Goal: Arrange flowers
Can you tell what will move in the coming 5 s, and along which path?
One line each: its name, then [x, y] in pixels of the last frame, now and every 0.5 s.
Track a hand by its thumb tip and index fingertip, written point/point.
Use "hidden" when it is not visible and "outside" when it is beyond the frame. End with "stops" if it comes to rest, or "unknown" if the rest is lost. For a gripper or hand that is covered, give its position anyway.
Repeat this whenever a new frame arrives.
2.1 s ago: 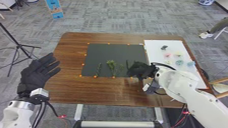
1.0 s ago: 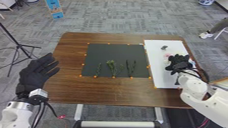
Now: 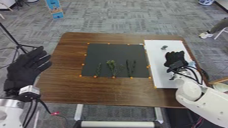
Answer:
white flower: hidden [126, 59] [108, 61] [91, 60] hidden hidden hidden hidden hidden [88, 74] [88, 74]
left hand: [37, 72]/[51, 64] [40, 72]/[54, 64] [43, 69]/[57, 61] [45, 61]/[60, 53] [47, 58]/[62, 50] [49, 58]/[64, 50] [51, 58]/[66, 50] [53, 57]/[68, 49] [51, 58]/[67, 50] [50, 59]/[65, 51] [49, 60]/[64, 52]
right hand: [165, 65]/[167, 58] [139, 62]/[139, 55] [109, 63]/[108, 56] [92, 62]/[89, 56] [90, 65]/[87, 58] [90, 67]/[86, 60] [89, 67]/[85, 59] [87, 67]/[83, 60] [86, 70]/[80, 63] [85, 73]/[77, 67] [86, 75]/[78, 70]

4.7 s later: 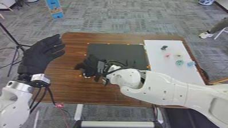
white flower: [88, 74] [88, 75] [89, 75] hidden [90, 72] [91, 71] stops
left hand: [50, 60]/[64, 52] [49, 60]/[64, 52] [49, 60]/[63, 52] [49, 60]/[64, 51] [50, 60]/[64, 52] [50, 60]/[64, 51] [50, 61]/[64, 53] [50, 65]/[64, 57] [50, 67]/[64, 60] [50, 68]/[64, 61] [50, 69]/[64, 62]
right hand: [84, 74]/[75, 68] [87, 76]/[80, 72] [88, 78]/[83, 76] [88, 78]/[84, 75] [90, 75]/[86, 72] [90, 74]/[87, 69] [95, 68]/[93, 61] [129, 52]/[135, 45] [176, 58]/[185, 50] [177, 62]/[183, 56] [178, 66]/[181, 61]

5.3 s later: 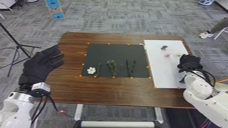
round teal flower: hidden [162, 61] [124, 51] [104, 50] [100, 55] [98, 56] hidden hidden hidden hidden [100, 57]
left hand: [50, 70]/[64, 62] [48, 70]/[62, 63] [49, 67]/[63, 59] [49, 63]/[63, 54] [51, 60]/[65, 51] [54, 58]/[68, 49] [56, 56]/[71, 48] stops
right hand: [178, 66]/[181, 61] [161, 63]/[162, 57] [124, 52]/[123, 46] [105, 52]/[102, 45] [100, 57]/[97, 50] [98, 58]/[94, 51] [98, 59]/[94, 52] [98, 60]/[94, 54] [98, 60]/[94, 54] [99, 60]/[95, 54] [100, 57]/[97, 50]

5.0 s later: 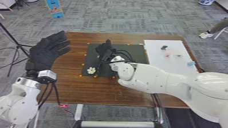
left hand: [55, 57]/[70, 49] [55, 58]/[69, 49] [53, 62]/[67, 54] [46, 69]/[59, 61] [44, 72]/[58, 64] stops
right hand: [100, 57]/[97, 50] [99, 58]/[95, 50] [101, 48]/[96, 38] [119, 45]/[110, 34] [124, 63]/[114, 57] [126, 71]/[118, 67] [127, 74]/[120, 72] [126, 74]/[119, 75] [124, 72]/[118, 71] [122, 68]/[117, 66] [129, 65]/[126, 61]

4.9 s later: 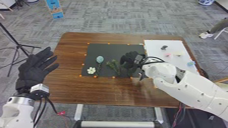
blue flower with yellow centre: [191, 64] hidden hidden hidden hidden [190, 65] hidden [132, 49] [116, 53] [110, 56] [112, 60]
right hand: [125, 66]/[121, 64] [145, 58]/[145, 49] [165, 49]/[170, 34] [180, 59]/[187, 48] [184, 65]/[191, 56] [187, 66]/[190, 59] [175, 59]/[176, 53] [141, 52]/[139, 46] [118, 53]/[113, 47] [111, 56]/[106, 49] [112, 59]/[106, 52]

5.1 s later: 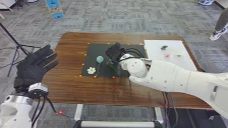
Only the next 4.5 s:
pink flower: [167, 55] [167, 55] [167, 55] [167, 55] hidden hidden hidden hidden hidden [128, 48]
right hand: [112, 59]/[107, 53] [113, 59]/[107, 53] [114, 58]/[108, 51] [127, 51]/[126, 37] [152, 50]/[158, 32] [162, 59]/[167, 47] [165, 60]/[167, 52] [165, 59]/[166, 52] [151, 55]/[151, 49] [130, 50]/[129, 44]

